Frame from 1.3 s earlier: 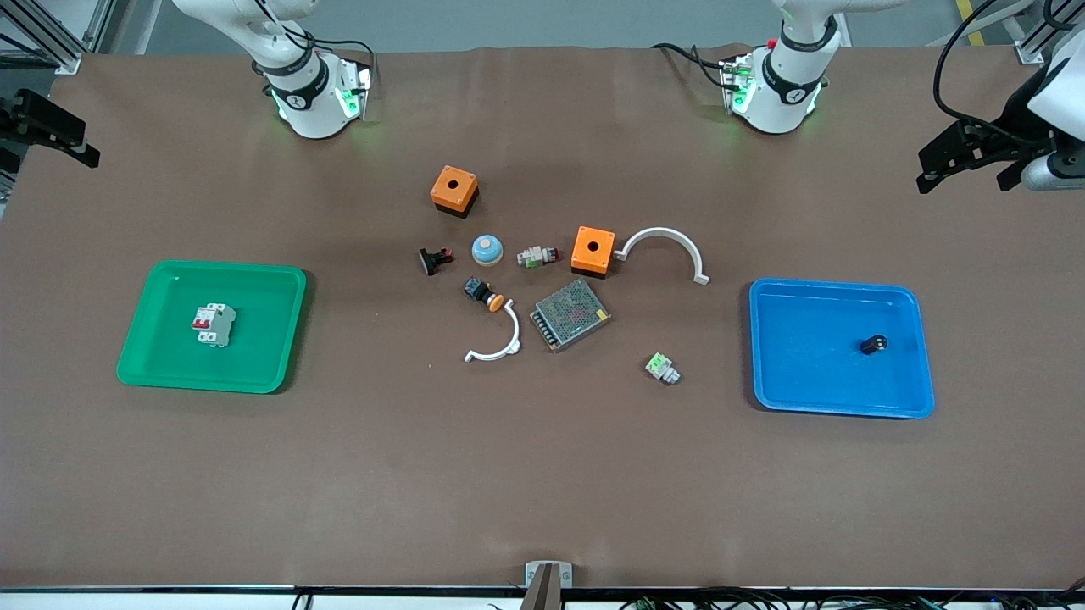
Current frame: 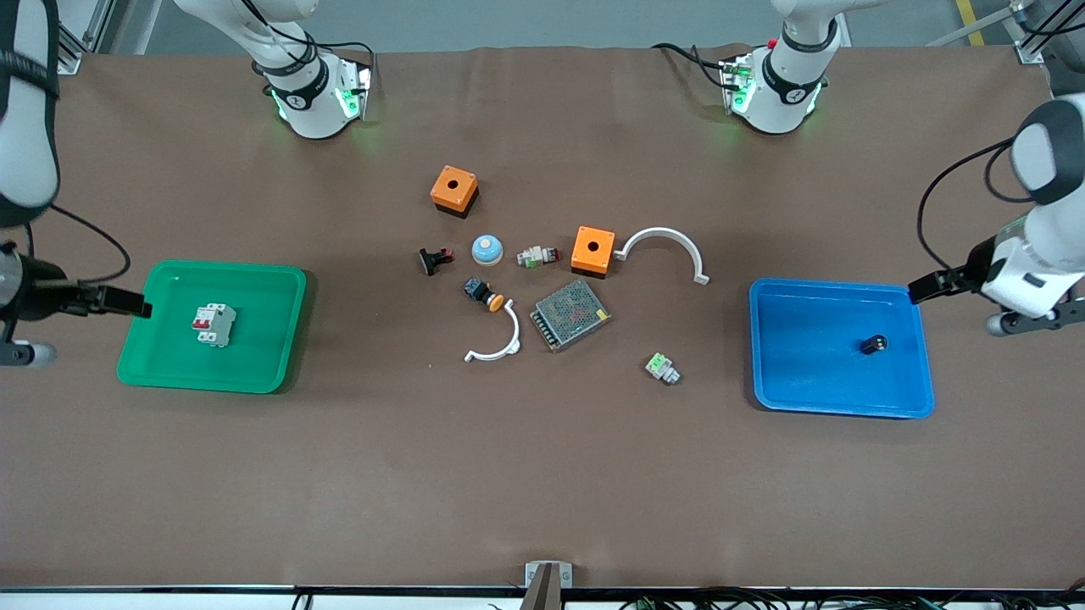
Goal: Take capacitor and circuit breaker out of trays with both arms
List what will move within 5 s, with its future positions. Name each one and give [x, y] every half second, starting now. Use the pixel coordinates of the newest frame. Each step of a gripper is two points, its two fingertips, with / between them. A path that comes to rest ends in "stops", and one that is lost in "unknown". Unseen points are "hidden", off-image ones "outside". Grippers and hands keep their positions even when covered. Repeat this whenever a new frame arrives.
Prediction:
white and red circuit breaker: [214, 324] [214, 324] [214, 324] [214, 324] [229, 322] [327, 316] [442, 315] [454, 322] stops
small black capacitor: [873, 344] [873, 344] [873, 344] [873, 344] [873, 345] [847, 341] [767, 320] [677, 302] [660, 297] stops
robot's left gripper: [914, 298]/[969, 288] [883, 334]/[922, 324] [863, 338]/[896, 330] [857, 346]/[886, 339] [862, 346]/[877, 343] [856, 354]/[871, 351] [761, 327]/[776, 321] [676, 304]/[691, 297] [658, 301]/[671, 293] [644, 302]/[663, 289] [644, 343]/[680, 319]
robot's right gripper: [88, 308]/[146, 309] [141, 324]/[187, 330] [180, 325]/[223, 329] [196, 325]/[230, 327] [208, 323]/[226, 324] [336, 319]/[356, 320] [429, 319]/[448, 320] [448, 321]/[466, 322] [420, 324]/[462, 334] [307, 342]/[359, 348] [149, 331]/[205, 333]

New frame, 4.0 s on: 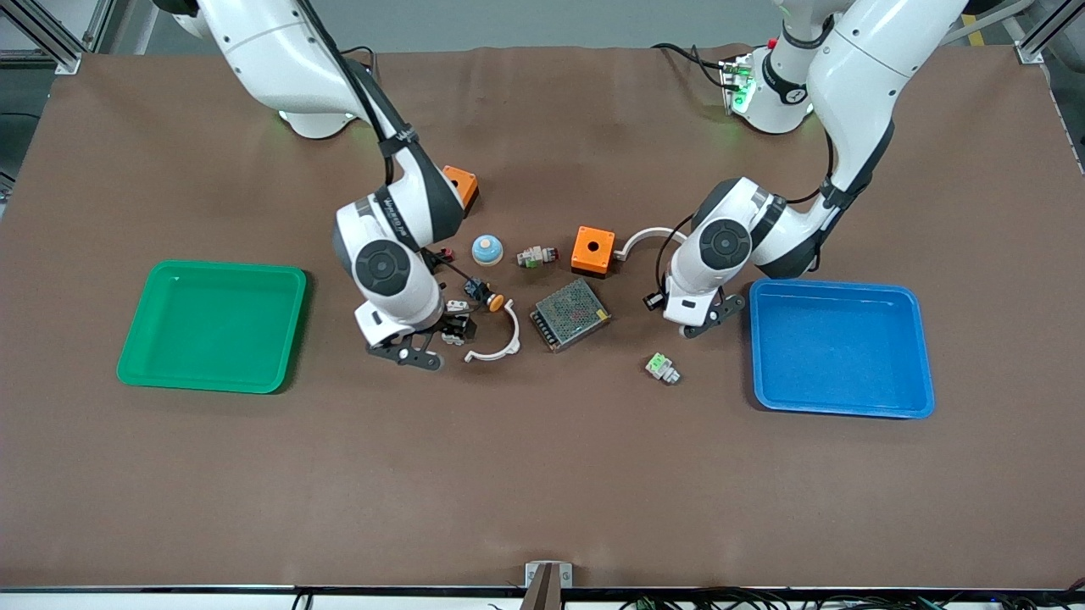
robot's left gripper: [658, 301]/[671, 293] [643, 302]/[663, 289] [645, 344]/[682, 321] [729, 365]/[783, 347] [842, 346]/[909, 329] [918, 260]/[996, 255] [925, 217]/[1003, 215] [907, 201]/[983, 201] stops
robot's right gripper: [418, 324]/[461, 334] [302, 342]/[354, 347] [145, 331]/[202, 333] [103, 329]/[162, 334] [99, 314]/[158, 319] [71, 251]/[133, 255] [69, 207]/[131, 210] [67, 206]/[130, 208] [30, 169]/[99, 170] [27, 167]/[96, 168] [22, 163]/[92, 164]

